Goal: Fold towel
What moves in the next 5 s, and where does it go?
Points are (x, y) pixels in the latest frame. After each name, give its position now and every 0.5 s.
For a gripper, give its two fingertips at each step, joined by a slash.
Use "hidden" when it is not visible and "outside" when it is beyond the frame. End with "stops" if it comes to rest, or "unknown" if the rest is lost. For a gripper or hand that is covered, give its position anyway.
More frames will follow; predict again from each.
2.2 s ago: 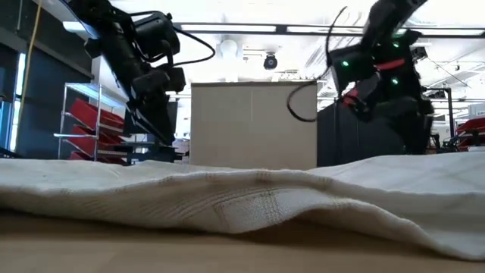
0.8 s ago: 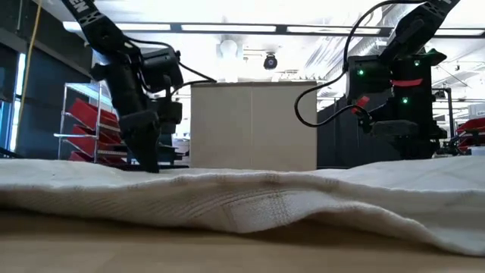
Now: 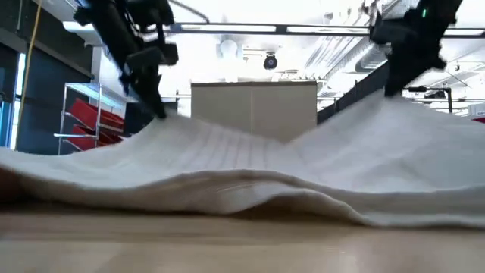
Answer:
white plaid towel: (269, 167) (290, 155) (306, 152) (303, 171) (307, 181) (307, 181) (306, 183) (302, 184) (298, 185) stops
robot's left gripper: (163, 118)/(163, 118) (165, 107)/(165, 107) (137, 112)/(137, 112) (99, 121)/(98, 121) (58, 134)/(37, 123) (125, 116)/(114, 111) (86, 185)/(85, 184) (151, 126)/(151, 126) (113, 178)/(113, 178) (136, 136)/(136, 136) (129, 130)/(129, 130)
robot's right gripper: (386, 98)/(386, 98) (411, 72)/(411, 72) (478, 51)/(478, 51) outside outside outside outside outside outside outside outside

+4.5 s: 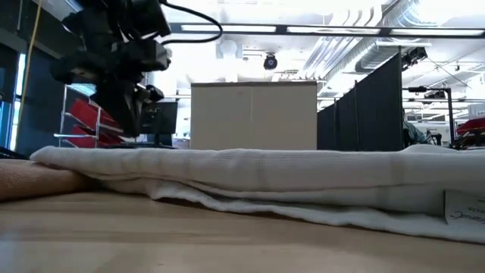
white plaid towel: (296, 185) (296, 185) (294, 185) (311, 177) (337, 146) (252, 149) (224, 153) (219, 164) (218, 169) (218, 172) (218, 174)
robot's left gripper: (136, 136)/(136, 136) (129, 130)/(129, 130) (126, 135)/(126, 135) (109, 173)/(109, 173) (159, 179)/(159, 179) (173, 182)/(173, 182) (173, 181)/(173, 181) (168, 158)/(168, 158) (164, 131)/(164, 131) (129, 187)/(129, 187) (191, 132)/(191, 132)
robot's right gripper: outside outside outside outside (372, 23)/(374, 23) (221, 78)/(222, 79) (187, 89)/(191, 92) (209, 35)/(235, 61) (274, 111)/(275, 112) (313, 180)/(313, 180) (315, 120)/(315, 120)

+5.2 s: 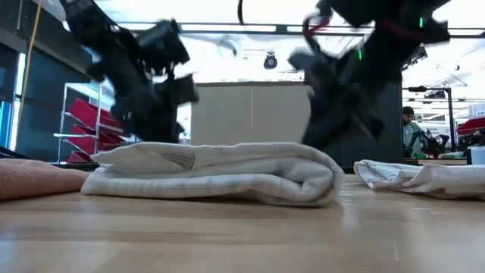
white plaid towel: (217, 174) (208, 171) (208, 171) (221, 173) (277, 178) (293, 175) stops
robot's left gripper: (185, 170)/(185, 170) (194, 123)/(194, 123) (44, 110)/(44, 110) outside (41, 189)/(41, 189) (49, 140)/(49, 140) (74, 132)/(74, 132) (68, 134)/(68, 134) (135, 57)/(135, 57) outside outside
robot's right gripper: (301, 153)/(301, 153) (304, 110)/(304, 110) (274, 124)/(274, 124) (259, 179)/(259, 179) (293, 185)/(293, 185) (325, 100)/(325, 100) (467, 176)/(467, 176) outside (459, 1)/(459, 1) outside outside

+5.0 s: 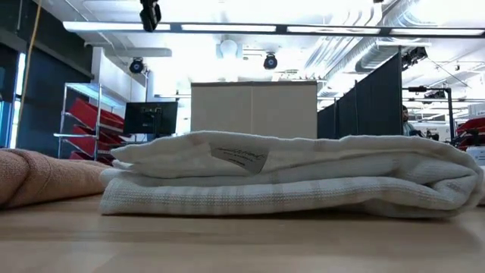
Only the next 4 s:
robot's left gripper: outside (162, 22)/(162, 22) (140, 27)/(140, 27) (129, 54)/(129, 54) (124, 59)/(124, 59) (121, 62)/(121, 62) stops
robot's right gripper: outside outside (404, 16)/(404, 16) (405, 35)/(405, 35) (412, 34)/(412, 34) (411, 36)/(411, 36) (409, 43)/(409, 43) stops

